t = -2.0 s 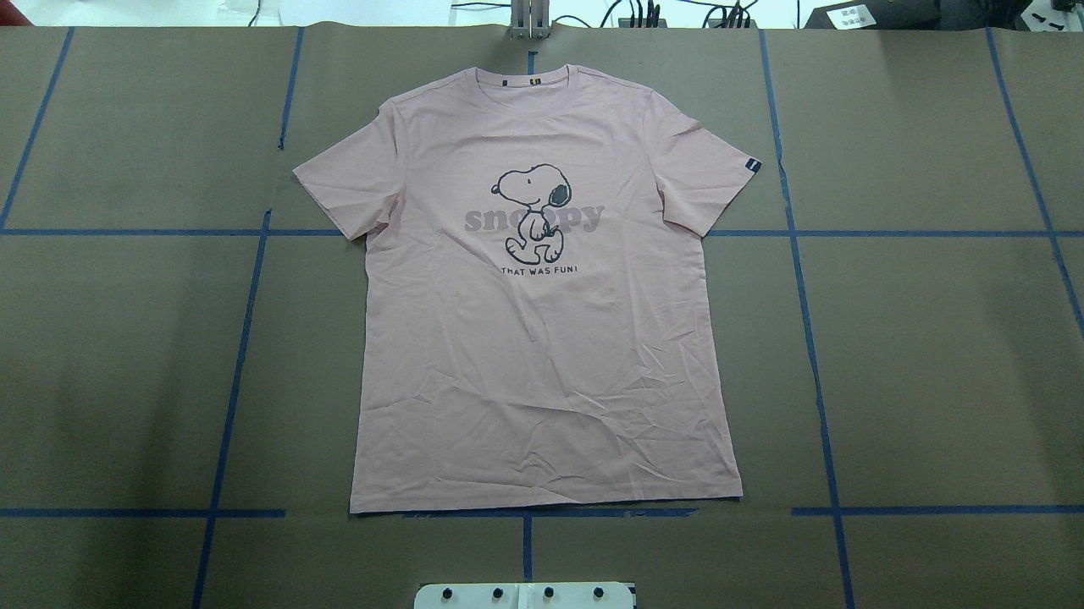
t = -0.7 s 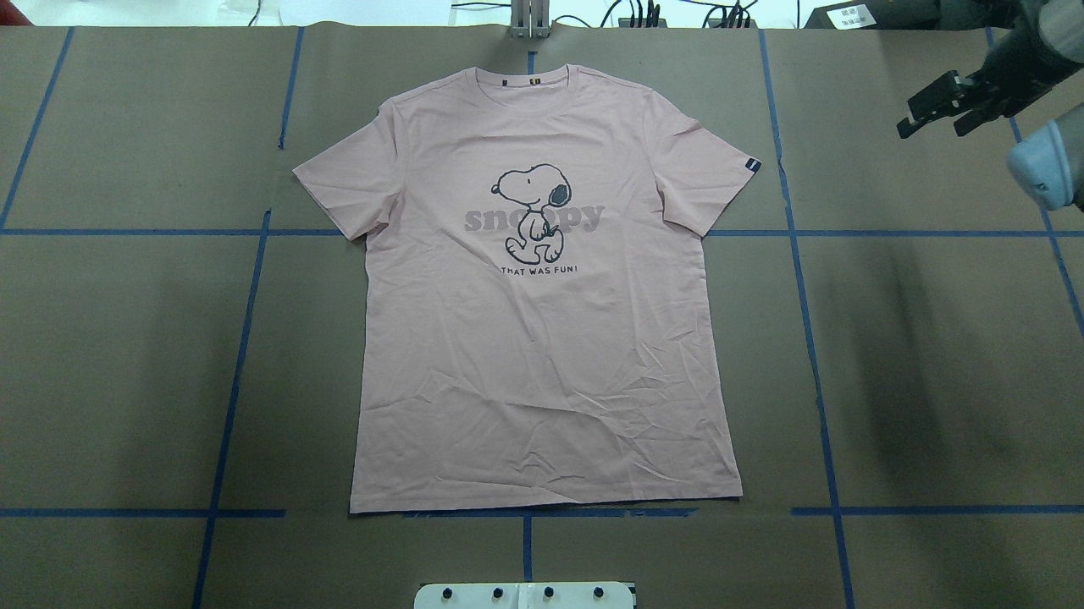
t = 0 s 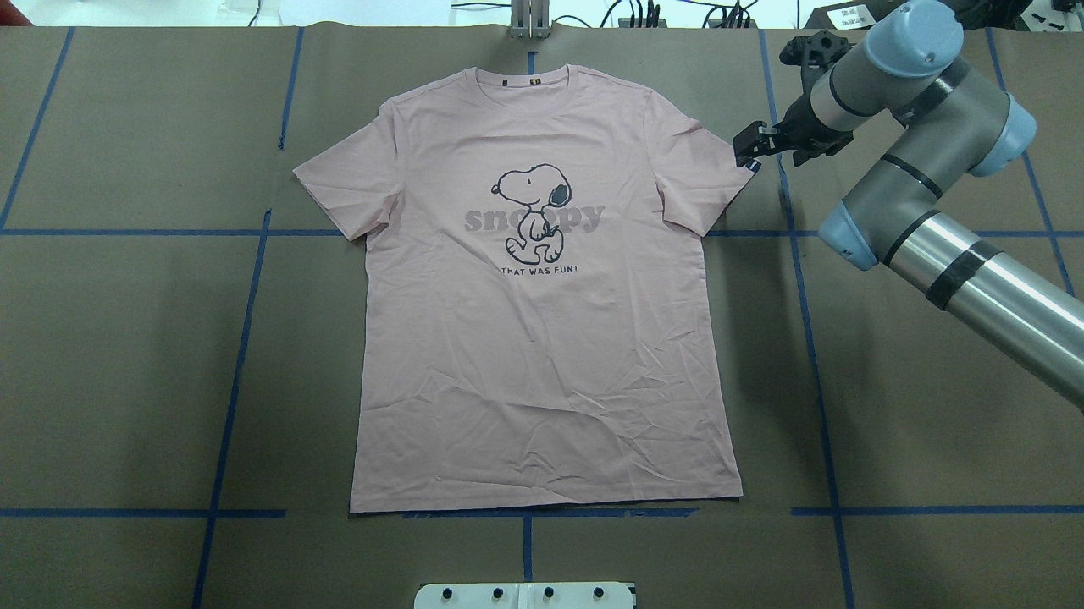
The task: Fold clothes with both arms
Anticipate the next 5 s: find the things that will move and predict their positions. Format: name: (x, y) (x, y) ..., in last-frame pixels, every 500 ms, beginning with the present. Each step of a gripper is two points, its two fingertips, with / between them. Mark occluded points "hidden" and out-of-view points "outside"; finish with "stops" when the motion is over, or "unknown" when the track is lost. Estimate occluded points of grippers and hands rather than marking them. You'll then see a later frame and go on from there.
robot's left gripper: outside outside outside outside outside outside outside/(24, 108) (191, 141)/(250, 138) (282, 175)/(335, 168) (290, 182)/(339, 176) (298, 179)/(338, 176)
robot's right gripper: (740, 160)/(793, 159) (727, 165)/(778, 163) (733, 166)/(771, 164) (741, 160)/(742, 160) (680, 144)/(682, 144) (591, 132)/(592, 132) (570, 131)/(606, 129) (600, 156)/(661, 160) (651, 170)/(714, 176) stops

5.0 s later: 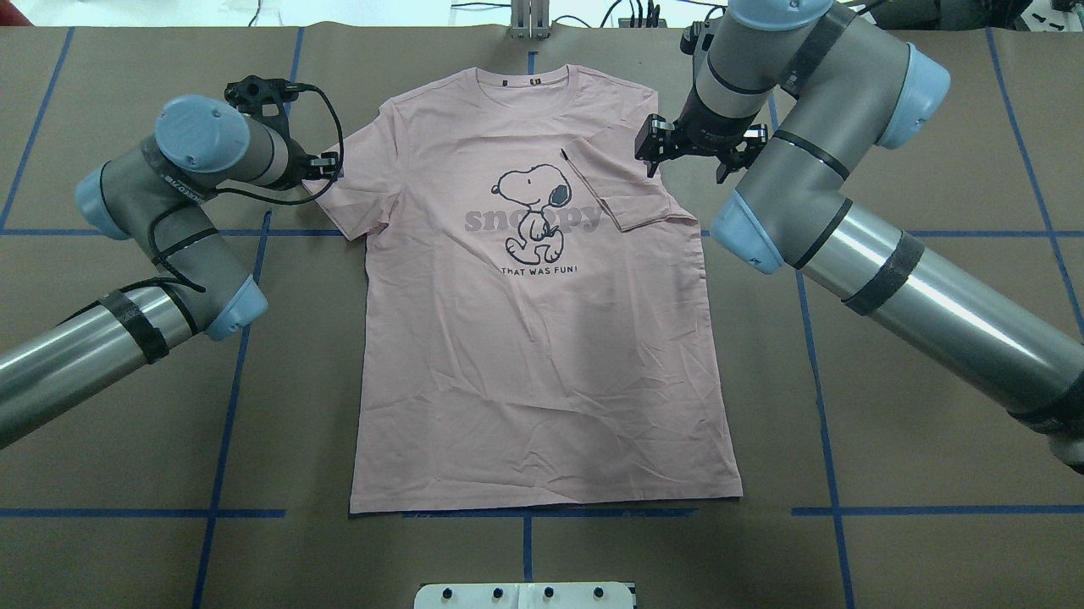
robot's left gripper: (299, 178)/(337, 175) (331, 162)/(332, 162) (405, 129)/(405, 129) (468, 137)/(475, 134) (438, 165)/(486, 147) (350, 274)/(410, 263) (307, 318)/(369, 311) (309, 325)/(372, 319) stops
robot's right gripper: (651, 173)/(714, 179) (651, 177)/(714, 182) (655, 183)/(717, 188) (663, 188)/(724, 193) (672, 209)/(734, 215) (701, 330)/(765, 342) (710, 416)/(774, 428) (701, 458)/(766, 466) (692, 475)/(757, 481) (699, 479)/(764, 485) (708, 482)/(751, 486)

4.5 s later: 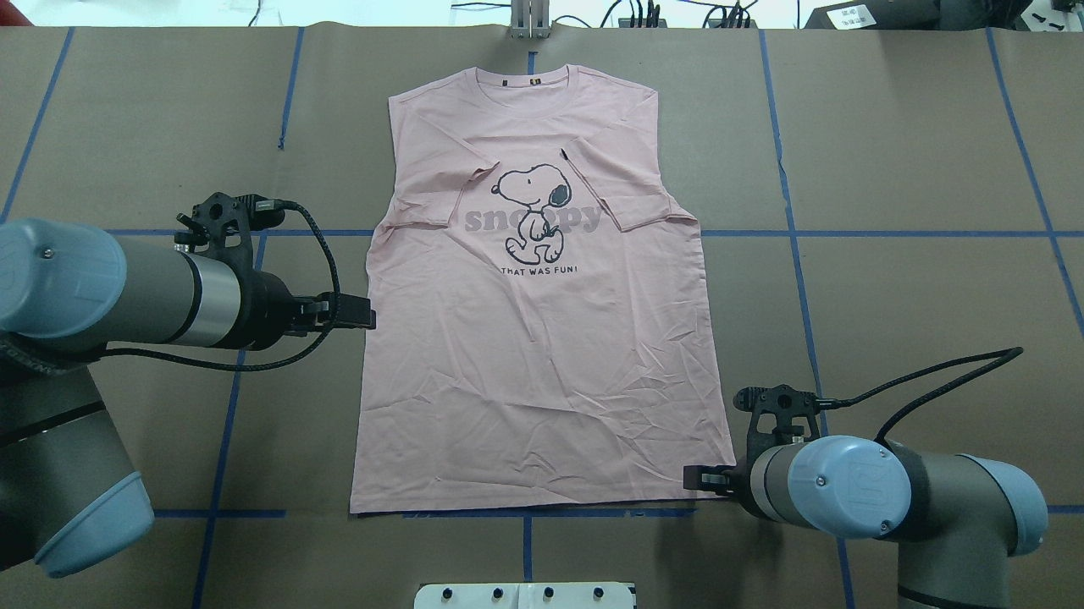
pink Snoopy t-shirt: (537, 299) (538, 299) (539, 299) (539, 299) (539, 299) (539, 299) (539, 299) (539, 299) (538, 300) (539, 350) (539, 397)
robot's left gripper: (311, 326)/(373, 320) (312, 325)/(375, 319) (314, 326)/(377, 320) (331, 390)/(395, 375) (347, 489)/(412, 465) (341, 509)/(404, 483) (342, 511)/(402, 485) (366, 502)/(387, 493) (372, 500)/(373, 499) (369, 538)/(370, 538) outside
robot's right gripper: (699, 479)/(764, 485) (708, 482)/(752, 486) (726, 480)/(729, 480) (715, 476)/(717, 476) (708, 474)/(709, 474) (707, 474)/(708, 475) (707, 474)/(709, 474) (708, 474)/(710, 474) (709, 473)/(711, 474) (736, 524)/(738, 524) (762, 601)/(764, 602)

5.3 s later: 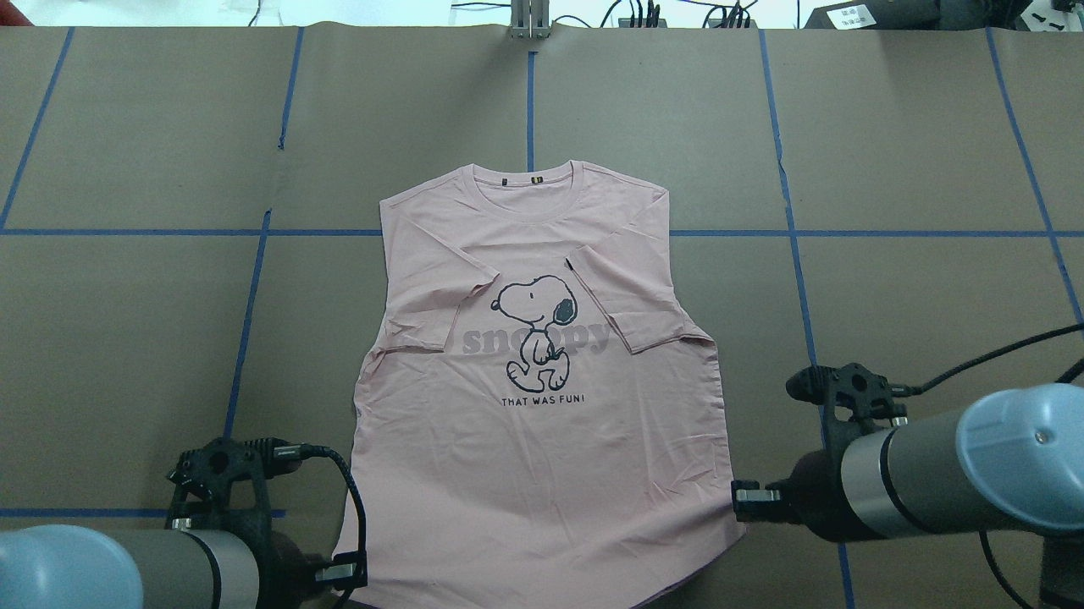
pink Snoopy t-shirt: (537, 398) (533, 354) (529, 311) (523, 283) stops
robot's left gripper: (341, 563)/(343, 563) (337, 377)/(338, 377) (342, 258)/(343, 258) (335, 207)/(337, 206) (337, 199)/(338, 198) (354, 190)/(356, 190) (343, 191)/(371, 186) (337, 195)/(398, 184) stops
robot's right gripper: (737, 508)/(739, 508) (695, 321)/(697, 321) (669, 207)/(671, 207) (665, 175)/(666, 175) (670, 173)/(671, 173) (663, 172)/(665, 172) (654, 177)/(677, 177) (667, 224)/(725, 231) (662, 310)/(723, 318) (663, 344)/(724, 350) (673, 354)/(714, 358)

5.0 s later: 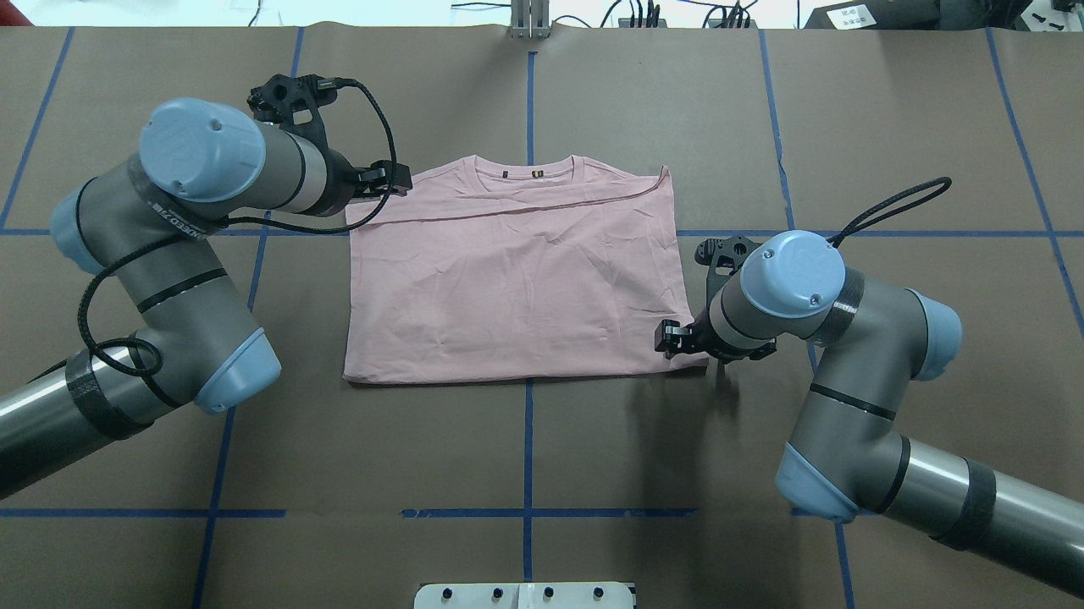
pink Snoopy t-shirt: (522, 276) (528, 280) (563, 311) (624, 396) (640, 420) (640, 420) (640, 420) (640, 420) (640, 420) (623, 408) (574, 371)
robot's left gripper: (341, 201)/(402, 189) (341, 201)/(402, 188) (344, 199)/(405, 187) (347, 202)/(409, 190) (362, 245)/(423, 231) (393, 378)/(454, 350) (407, 443)/(466, 411) (413, 435)/(461, 408) (435, 421)/(441, 418) (426, 381)/(427, 380) (390, 273)/(391, 273)
robot's right gripper: (675, 355)/(711, 358) (692, 357)/(693, 357) (742, 401)/(744, 402) (775, 561)/(777, 561) (746, 595)/(788, 598) (700, 465)/(771, 480) (689, 422)/(758, 439) (690, 416)/(760, 434) stops

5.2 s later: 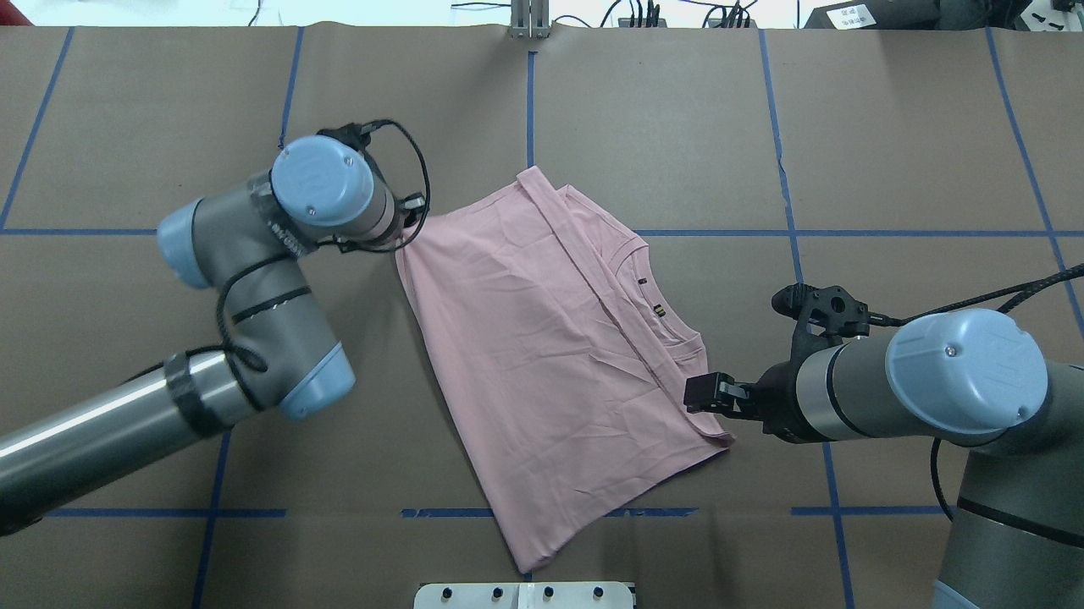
pink Snoopy t-shirt: (554, 355) (534, 322) (527, 306) stops
robot's left gripper: (399, 231)/(399, 230) (433, 152)/(434, 152) (435, 144)/(452, 138) (391, 214)/(444, 188) (378, 374)/(432, 336) (393, 468)/(445, 424) (391, 474)/(444, 430) (396, 474)/(443, 434) (412, 470)/(435, 451) (421, 466)/(426, 462) (427, 463)/(429, 462)
robot's right gripper: (690, 405)/(759, 424) (680, 394)/(749, 413) (681, 389)/(749, 408) (688, 377)/(755, 396) (689, 377)/(756, 395) (689, 377)/(756, 396) (688, 377)/(756, 396) (688, 376)/(756, 395) (688, 376)/(756, 394) (689, 376)/(757, 395) (665, 374)/(731, 393)

